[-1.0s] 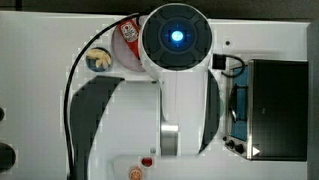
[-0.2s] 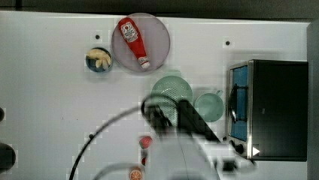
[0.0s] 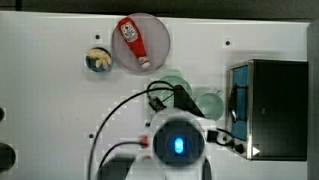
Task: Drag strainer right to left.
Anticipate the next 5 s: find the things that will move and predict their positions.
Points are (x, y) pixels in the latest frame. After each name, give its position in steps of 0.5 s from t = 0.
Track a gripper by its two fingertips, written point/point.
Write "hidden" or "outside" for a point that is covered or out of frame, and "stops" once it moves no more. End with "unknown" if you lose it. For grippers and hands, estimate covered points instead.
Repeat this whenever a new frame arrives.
green oval strainer: (172, 107) (172, 107) (172, 107) (172, 107) (163, 105) (147, 108) (132, 108) (117, 108) (101, 107) (93, 104) (80, 105)
gripper: (177, 133)/(159, 108) (167, 129)/(160, 107) (162, 117)/(159, 96) (157, 119)/(156, 99) (146, 117)/(144, 97) (131, 120)/(128, 100) (120, 117)/(120, 97) (105, 119)/(105, 99) (91, 117)/(92, 97) (79, 112)/(80, 92) (65, 115)/(67, 95)

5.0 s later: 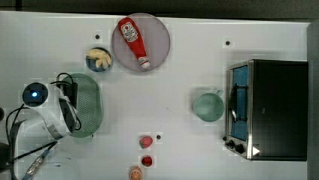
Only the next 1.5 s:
green oval strainer: (81, 105) (72, 106) (64, 107) hidden
gripper: (66, 114)/(67, 94) (58, 117)/(59, 97) (59, 118)/(58, 98) (77, 97)/(69, 74)

